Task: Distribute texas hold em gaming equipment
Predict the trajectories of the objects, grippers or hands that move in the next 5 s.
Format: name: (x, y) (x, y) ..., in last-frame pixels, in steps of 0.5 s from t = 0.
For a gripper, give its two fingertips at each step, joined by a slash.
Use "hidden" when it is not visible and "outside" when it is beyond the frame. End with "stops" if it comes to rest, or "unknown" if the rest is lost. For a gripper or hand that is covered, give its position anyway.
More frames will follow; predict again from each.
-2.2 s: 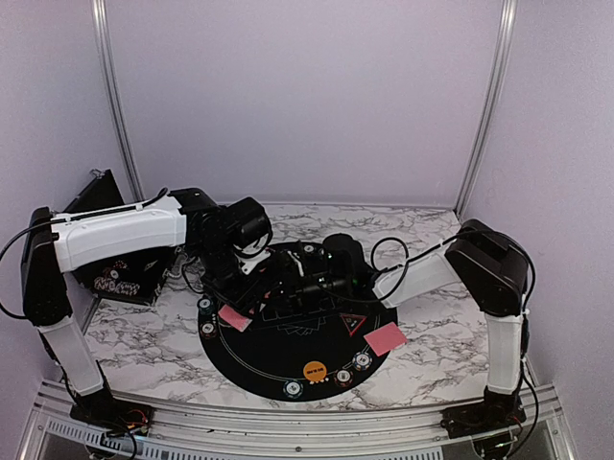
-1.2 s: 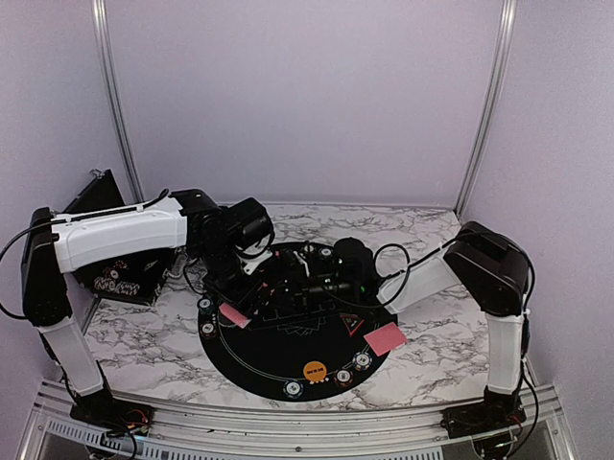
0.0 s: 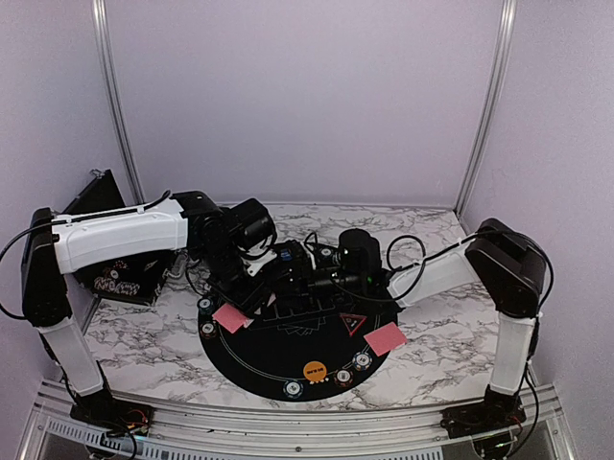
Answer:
robot's left gripper: (241, 303)/(262, 318) (240, 306)/(261, 320) (235, 310)/(257, 323) stops
robot's right gripper: (263, 285)/(267, 297) (270, 290)/(276, 302) (277, 288)/(286, 299) (266, 313)/(272, 310) (206, 342)/(206, 342) (209, 342)/(209, 342) (214, 337)/(214, 337) (220, 339)/(220, 339) (219, 329)/(219, 329) (215, 332)/(215, 332) (219, 328)/(219, 328)

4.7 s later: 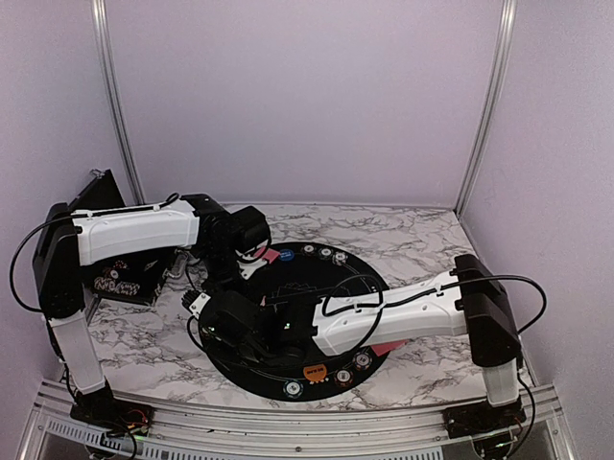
robot's left gripper: (230, 311)/(253, 323) (231, 310)/(253, 322) (230, 311)/(253, 322) (229, 311)/(251, 323) (222, 311)/(245, 324) (218, 310)/(240, 324) (222, 314)/(243, 330) (225, 316)/(246, 332) stops
robot's right gripper: (217, 331)/(217, 331) (221, 325)/(221, 325) (226, 318)/(226, 318) (233, 315)/(235, 313) (284, 304)/(291, 301) (274, 292)/(281, 297) (266, 290)/(272, 300) (259, 293)/(265, 305) (248, 301)/(256, 314) stops

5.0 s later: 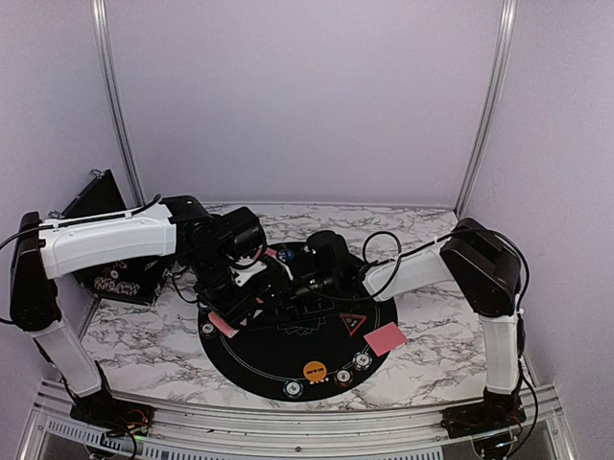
red-backed playing card: (236, 313) (239, 310) (243, 306) (246, 304) (248, 303) (248, 303) (248, 304) (247, 304) (249, 302) (256, 299) (264, 301)
robot's right gripper: (247, 305)/(255, 316) (251, 301)/(259, 312) (254, 299)/(262, 310) (257, 296)/(266, 307) (263, 291)/(270, 302) (267, 289)/(271, 296) (265, 294)/(267, 299) (265, 295)/(266, 297) (268, 294)/(268, 294) (279, 292)/(279, 292) (297, 286)/(297, 286)

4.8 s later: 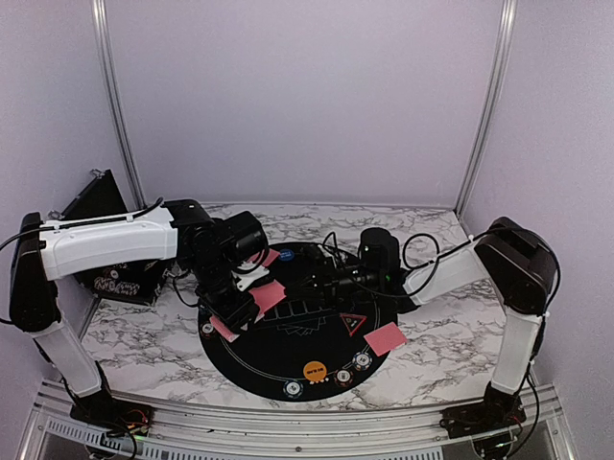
red-backed playing card: (264, 297) (265, 310) (266, 322) (259, 334) (240, 341) (228, 348) stops
robot's right gripper: (287, 292)/(287, 292) (309, 276)/(309, 276) (310, 287)/(310, 287) (278, 330)/(278, 330) (257, 336)/(257, 336) (246, 340)/(246, 340) (241, 334)/(251, 344) (248, 326)/(262, 338) (269, 312)/(283, 326) (280, 289)/(290, 303) (265, 287)/(274, 300)

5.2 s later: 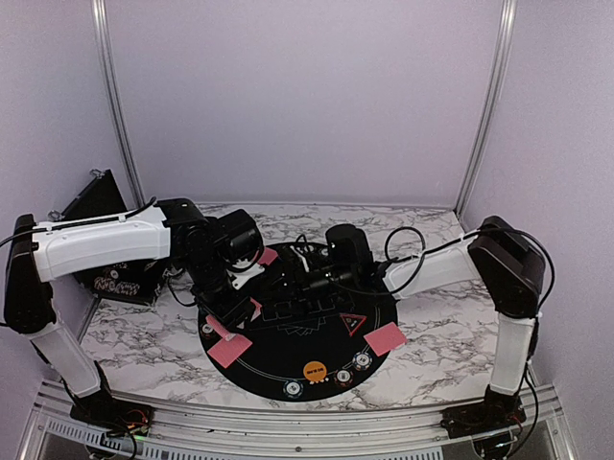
red-backed playing card: (233, 315) (233, 315) (233, 314) (233, 314) (234, 312) (236, 309) (242, 305) stops
robot's right gripper: (257, 294)/(266, 308) (247, 301)/(255, 314) (243, 305)/(252, 319) (246, 304)/(254, 316) (249, 302)/(257, 315) (251, 300)/(259, 313) (254, 296)/(262, 309) (263, 292)/(269, 302) (263, 294)/(266, 301) (262, 297)/(264, 301) (262, 300)/(262, 300)

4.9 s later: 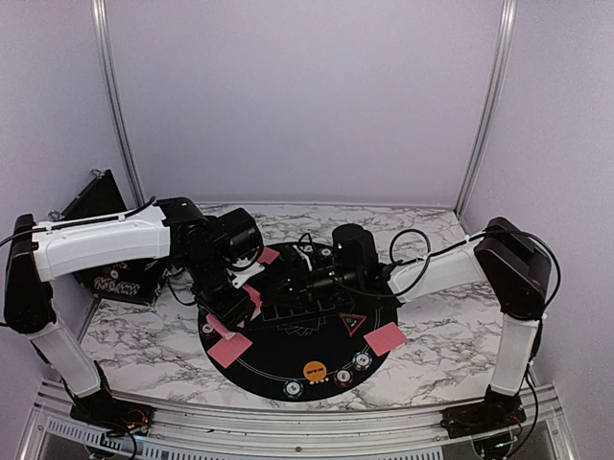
red-backed playing card: (244, 303) (245, 302) (259, 288) (277, 269) (283, 255) (289, 266) (290, 260) (285, 262) (275, 263) (264, 264) (263, 264)
robot's right gripper: (262, 299)/(262, 300) (264, 296)/(264, 296) (282, 283)/(282, 283) (297, 271)/(297, 271) (301, 250)/(301, 250) (307, 264)/(307, 264) (308, 259)/(308, 259) (302, 262)/(302, 262) (286, 263)/(286, 263) (281, 267)/(281, 267) (276, 265)/(280, 268)

